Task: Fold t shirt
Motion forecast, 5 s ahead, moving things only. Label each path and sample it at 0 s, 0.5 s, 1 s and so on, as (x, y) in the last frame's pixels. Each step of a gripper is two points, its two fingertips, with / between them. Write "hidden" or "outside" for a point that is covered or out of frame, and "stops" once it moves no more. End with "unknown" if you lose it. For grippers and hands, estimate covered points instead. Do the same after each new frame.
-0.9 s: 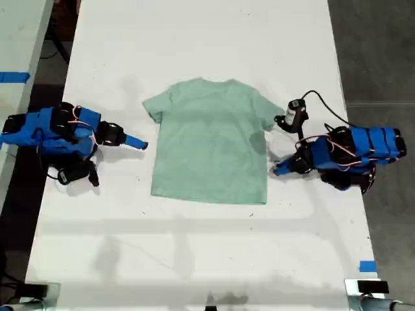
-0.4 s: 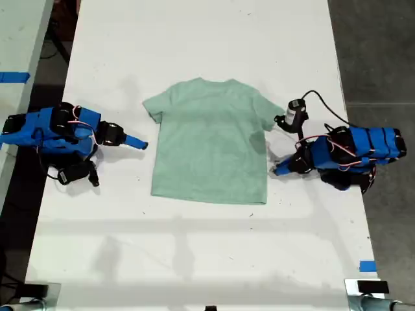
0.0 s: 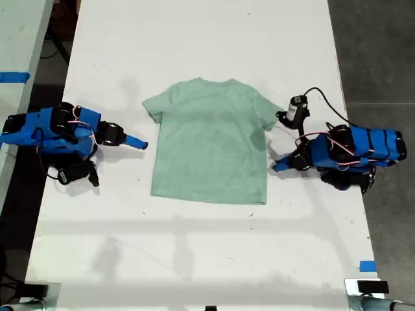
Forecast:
robot's left gripper: (143, 147)/(145, 148) (144, 144)/(146, 143) (143, 147)/(154, 135) (143, 145)/(153, 135) (144, 145)/(152, 137) (144, 144)/(152, 136) (144, 144)/(152, 136) (143, 145)/(152, 137) (143, 130)/(144, 129) (142, 125)/(142, 125) (142, 125)/(142, 125)
robot's right gripper: (279, 165)/(277, 167) (280, 164)/(276, 164) (274, 152)/(269, 150) (296, 113)/(279, 106) (286, 112)/(283, 111) (260, 95)/(258, 95) (225, 122)/(210, 122) (261, 122)/(251, 121) (280, 154)/(279, 154) stops

